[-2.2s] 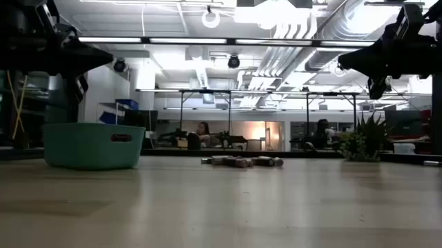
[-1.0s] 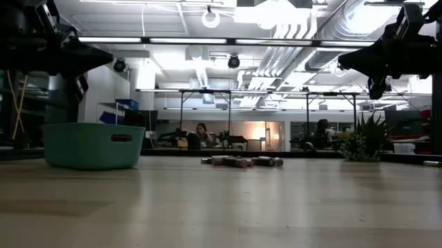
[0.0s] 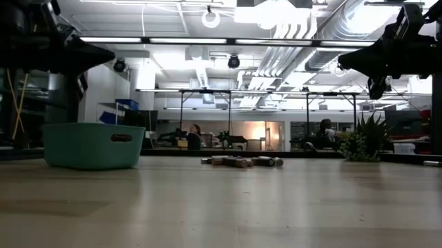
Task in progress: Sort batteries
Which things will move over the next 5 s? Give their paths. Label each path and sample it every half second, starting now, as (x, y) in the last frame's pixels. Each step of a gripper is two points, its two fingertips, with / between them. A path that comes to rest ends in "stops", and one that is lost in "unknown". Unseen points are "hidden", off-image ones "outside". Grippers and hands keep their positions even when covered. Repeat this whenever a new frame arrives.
teal plastic basket: (94, 146) (94, 146) (94, 146) (94, 146) (94, 146) (94, 146) (94, 146) (94, 146) (89, 145) stops
silver battery: (222, 158) (222, 158) (222, 158) (222, 158) (222, 158) (221, 158) (194, 117) (153, 78) hidden hidden hidden
robot's left gripper: (116, 57)/(116, 57) outside (234, 36)/(234, 36) (212, 98)/(213, 97) (215, 142)/(219, 139) (219, 161)/(223, 162) (218, 154)/(219, 154) (147, 73)/(147, 71) (72, 124)/(73, 123) (74, 145)/(78, 143) (78, 145)/(84, 142)
robot's right gripper: (339, 61)/(339, 61) (339, 63)/(339, 63) (351, 21)/(351, 21) (294, 46)/(294, 46) (288, 44)/(292, 50) (300, 35)/(305, 41) (302, 37)/(307, 43) (289, 51)/(293, 58) (269, 130)/(275, 133) (234, 140)/(242, 145) (234, 161)/(240, 163)

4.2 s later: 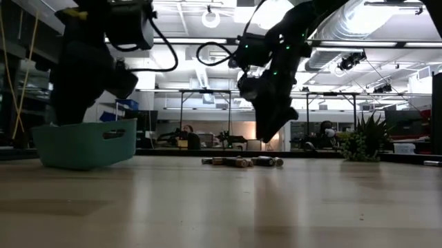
silver battery: (210, 161) (209, 161) (209, 161) (209, 161) (209, 161) (209, 161) (209, 161) (209, 161) (209, 161) (206, 161) (199, 117)
silver battery: (265, 161) (269, 161) (272, 162) (276, 162) stops
silver battery: (276, 162) (278, 161) (281, 161) (291, 161) (325, 161) (350, 161) (368, 161) (377, 161) (381, 161) stops
robot's left gripper: (70, 140)/(71, 139) (75, 145)/(81, 142) (82, 144)/(87, 141) (121, 117)/(127, 112) (169, 84)/(175, 75) (185, 67)/(190, 57) (216, 69)/(220, 58) (237, 108)/(236, 104) (211, 155)/(215, 153) (208, 165)/(212, 165) (207, 127)/(208, 127)
robot's right gripper: (258, 140)/(264, 143) (237, 152)/(245, 156) (238, 169)/(241, 170) (253, 114)/(254, 115) (363, 58)/(364, 60) outside outside outside (438, 60)/outside (417, 65)/(427, 75) (402, 67)/(411, 76)

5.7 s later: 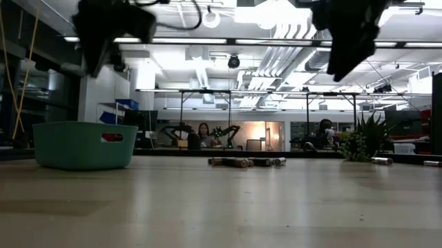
silver battery: (279, 162) (279, 162) (279, 162) (279, 162) (297, 162) (320, 158) (331, 149) (343, 139) (349, 124) (346, 99) (343, 75)
robot's left gripper: (92, 78)/(92, 78) (94, 106)/(93, 99) (131, 91)/(133, 82) (145, 89)/(148, 81) (150, 89)/(154, 81) (151, 89)/(154, 82) (158, 88)/(163, 81) (175, 82)/(180, 74) (194, 67)/(200, 60) (200, 64)/(206, 56) (202, 61)/(208, 50)
robot's right gripper: (330, 75)/(335, 82) (298, 77)/(305, 88) (291, 147)/(285, 148) (284, 160)/(274, 157) (289, 170)/(279, 168) (276, 137)/(275, 137) (344, 153)/(356, 155) (358, 170)/(366, 170) (362, 83)/(362, 84) outside (336, 78)/(336, 81)

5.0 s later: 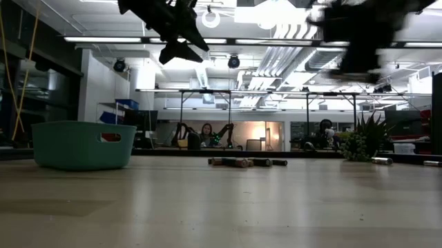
silver battery: (343, 75) (194, 79) (125, 74) hidden hidden hidden hidden hidden hidden hidden hidden
silver battery: (382, 161) (382, 161) (382, 161) (382, 161) (382, 161) (382, 161) (373, 156) (330, 129) (254, 100) (147, 78) hidden
robot's left gripper: (202, 61)/(208, 50) outside outside outside outside outside outside outside outside stops
robot's right gripper: (336, 78)/(336, 81) (180, 71)/(180, 75) (104, 65)/(107, 73) (171, 94)/(173, 106) (272, 127)/(276, 133) (353, 151)/(370, 148) (373, 162)/(392, 159) (351, 154)/(353, 154) (248, 93)/(249, 94) (142, 78)/(144, 82) (110, 46)/(114, 61)

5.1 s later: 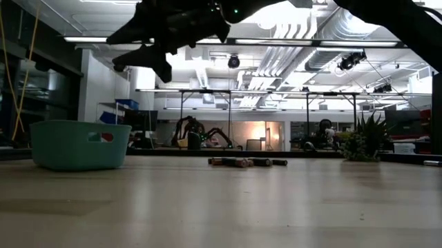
robot's right gripper: (113, 42)/(118, 61) (229, 108)/(229, 119) (349, 138)/(359, 138) (408, 161)/(423, 154) (419, 168)/(436, 162) (383, 147)/(397, 147) (406, 142)/(419, 138) (389, 144)/(395, 143) (413, 146)/(413, 146) (397, 150)/(397, 150) (431, 163)/(431, 163)

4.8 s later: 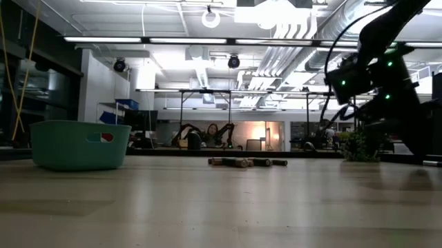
silver battery: (433, 163) (432, 163) (416, 162) (416, 162) (416, 162) (415, 162) (405, 163) (385, 165) (354, 165) (331, 167) (327, 167)
robot's right gripper: (424, 157)/(424, 157) outside (409, 147)/(409, 147) (423, 149)/(423, 149) (402, 149)/(402, 149) (407, 157)/(407, 157) (398, 161)/(398, 161) (379, 153)/(379, 153) (327, 131)/(332, 133) (329, 159)/(341, 164) (334, 178)/(336, 177)

